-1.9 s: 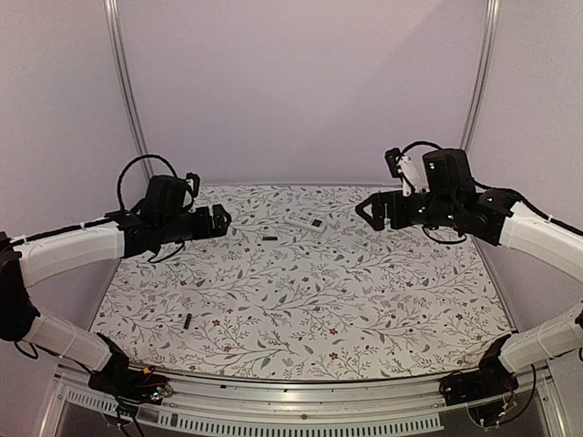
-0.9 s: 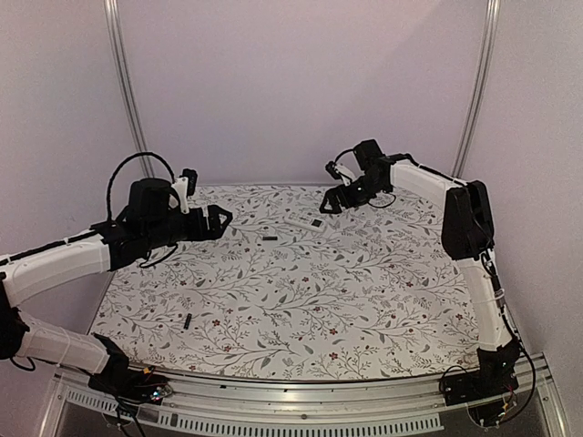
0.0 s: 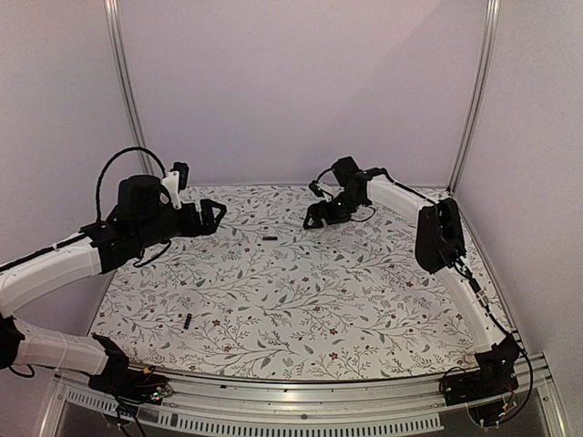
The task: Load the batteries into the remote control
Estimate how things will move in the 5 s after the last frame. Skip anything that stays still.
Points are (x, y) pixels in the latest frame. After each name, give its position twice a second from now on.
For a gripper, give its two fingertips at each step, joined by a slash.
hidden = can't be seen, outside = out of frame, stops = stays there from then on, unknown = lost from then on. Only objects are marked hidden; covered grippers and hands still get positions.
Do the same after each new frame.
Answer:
white remote control: (305, 222) (303, 225) (307, 229) (322, 245) (334, 262) (326, 280) (324, 284) (319, 283) (321, 245) (316, 218) (320, 216)
robot's left gripper: (195, 211)/(225, 209) (195, 213)/(225, 212) (194, 212)/(224, 211) (202, 219)/(232, 220) (257, 250)/(278, 280) (293, 256)/(301, 295) (313, 272)/(313, 294) (315, 279)/(315, 288) (310, 250)/(312, 259) (312, 232)/(313, 240) (318, 231)/(319, 236)
robot's right gripper: (305, 228)/(326, 223) (305, 237)/(320, 228) (310, 237)/(321, 229) (332, 256)/(344, 249) (348, 275)/(360, 271) (337, 292)/(348, 287) (336, 300)/(346, 295) (337, 290)/(349, 283) (353, 251)/(363, 229) (334, 212)/(337, 195) (311, 206)/(313, 197)

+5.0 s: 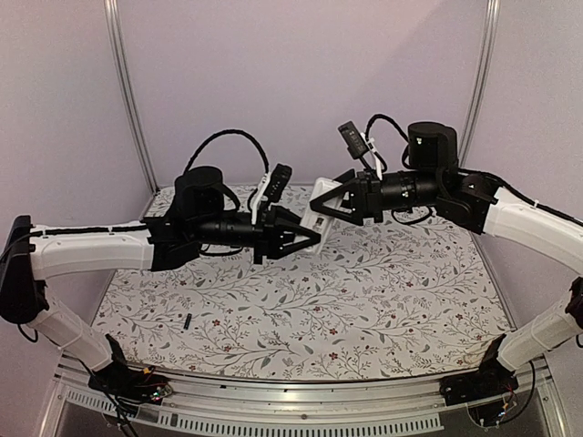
white remote control: (321, 216) (315, 212) (317, 223) (315, 241) (313, 253) stops
white battery cover: (315, 230) (310, 227) (312, 240) (309, 256) (308, 266) (307, 267) (307, 269) (305, 269) stops
robot's left gripper: (318, 231)/(319, 237) (311, 224)/(312, 232) (259, 192)/(277, 232) (283, 233)/(295, 277) (292, 255)/(295, 278) (300, 271)/(301, 286) (304, 278)/(304, 293) (306, 275)/(305, 289) (304, 274)/(303, 286) (301, 272)/(301, 284) (300, 269)/(300, 281)
robot's right gripper: (312, 206)/(314, 197) (308, 201)/(309, 197) (315, 206)/(317, 204) (308, 230)/(311, 230) (303, 244)/(307, 246) (302, 251)/(306, 252) (301, 255)/(305, 256) (301, 253)/(305, 255) (300, 251)/(303, 253) (299, 249)/(302, 251) (302, 246)/(305, 249)

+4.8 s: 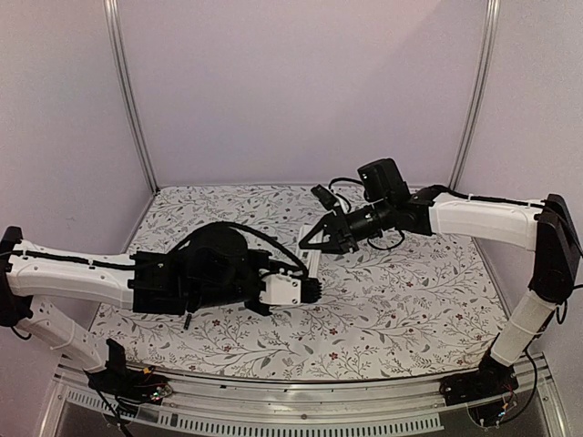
white remote control: (309, 255) (312, 254) (317, 254) (331, 255) (332, 255) (339, 255) (343, 257) stops
white battery cover: (303, 266) hidden hidden (245, 316) stops
robot's left gripper: (301, 269)/(301, 281) (300, 270)/(300, 283) (296, 254)/(301, 286) (272, 246)/(287, 274) (250, 215)/(269, 231) (259, 221)/(270, 235) (261, 226)/(269, 238) (265, 228)/(273, 239) (270, 230)/(275, 239) (270, 239)/(271, 241) (274, 246)/(274, 248)
robot's right gripper: (301, 247)/(304, 250) (304, 245)/(306, 249) (310, 244)/(312, 248) (329, 242)/(332, 246) (332, 244)/(335, 247) (337, 243)/(340, 244) (340, 246)/(342, 246) stops

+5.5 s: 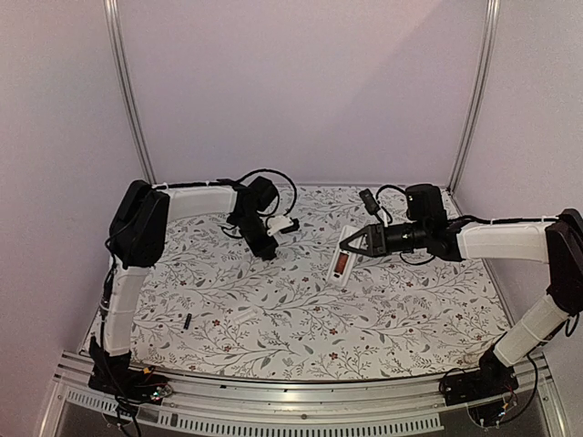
white remote control: (344, 257) (341, 248) (338, 237) (336, 227) (334, 226) (335, 225) (335, 225) (335, 225) (335, 225) (333, 222) (332, 219)
small dark battery: (270, 257) (296, 251) (330, 239) (331, 229) (331, 227) (332, 227) (333, 227) (333, 227) (330, 226) (329, 224) (327, 221)
robot's left gripper: (271, 257)/(272, 258) (281, 238)/(282, 240) (329, 233)/(330, 235) (331, 226)/(332, 228) (333, 225)/(334, 226) (331, 227)/(335, 231) (329, 226)/(339, 234) (327, 224)/(339, 234) (299, 204)/(331, 225) (279, 226)/(310, 227) (298, 238)/(325, 228)
robot's right gripper: (342, 245)/(345, 245) (342, 235)/(345, 236) (338, 224)/(340, 226) (337, 212)/(338, 216) (337, 212)/(337, 216) (337, 214)/(338, 217) (338, 213)/(338, 216) (339, 211)/(339, 215) (339, 213)/(339, 217) (338, 206)/(338, 210) (335, 206)/(335, 210)

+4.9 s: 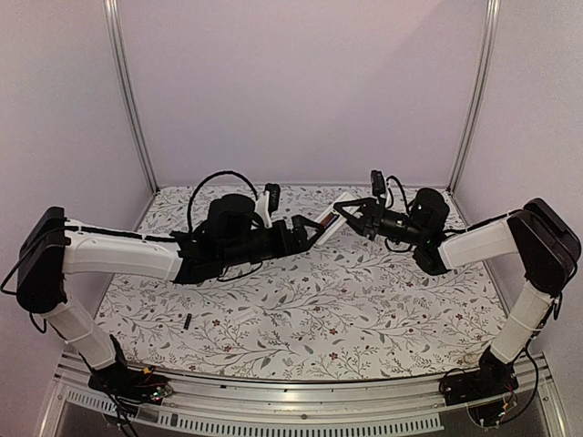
white remote control: (332, 218) (331, 219) (328, 223) (328, 223) (328, 223) (329, 219) (330, 215) (329, 217) (329, 224) (332, 235) (332, 235)
robot's left gripper: (295, 237)/(323, 228) (307, 230)/(331, 216) (311, 232)/(333, 218) (312, 232)/(332, 218) (314, 233)/(332, 221) (320, 227)/(333, 216) (318, 225)/(336, 214) (308, 215)/(334, 209) (294, 208)/(321, 220) (318, 228)/(336, 257) (326, 231)/(340, 258)
robot's right gripper: (336, 206)/(336, 210) (333, 207)/(333, 211) (329, 212)/(330, 215) (329, 211)/(330, 214) (328, 213)/(329, 215) (330, 205)/(331, 208) (332, 202)/(332, 205) (332, 203)/(332, 206) (330, 214)/(332, 217) (331, 224)/(334, 228) (333, 224)/(336, 228)

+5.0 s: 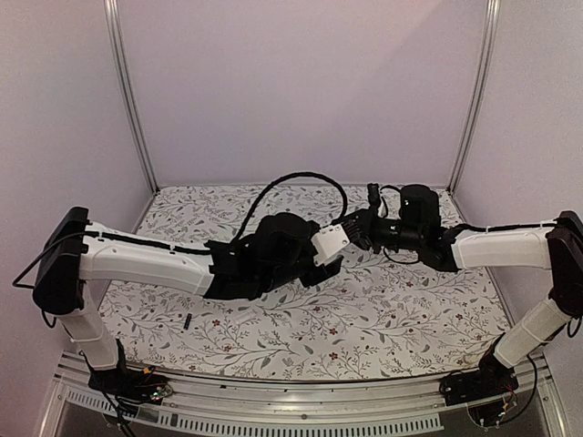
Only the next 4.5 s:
white remote control: (332, 235) (332, 234) (332, 233) (333, 231) (334, 230) (334, 231) (335, 235) (339, 241) (337, 246) (337, 248)
robot's left gripper: (326, 231)/(340, 258) (328, 234)/(340, 256) (328, 234)/(339, 254) (330, 234)/(340, 250) (331, 235)/(339, 248) (329, 231)/(341, 251) (317, 203)/(338, 230) (216, 266)/(234, 273) (175, 323)/(194, 323) (178, 325)/(192, 326)
robot's right gripper: (333, 224)/(336, 228) (332, 223)/(335, 227) (331, 222)/(335, 227) (333, 221)/(336, 225) (333, 219)/(336, 223) (334, 217)/(336, 222) (338, 227)/(341, 230) (342, 228)/(344, 230) (340, 235)/(342, 238) (339, 236)/(341, 238)

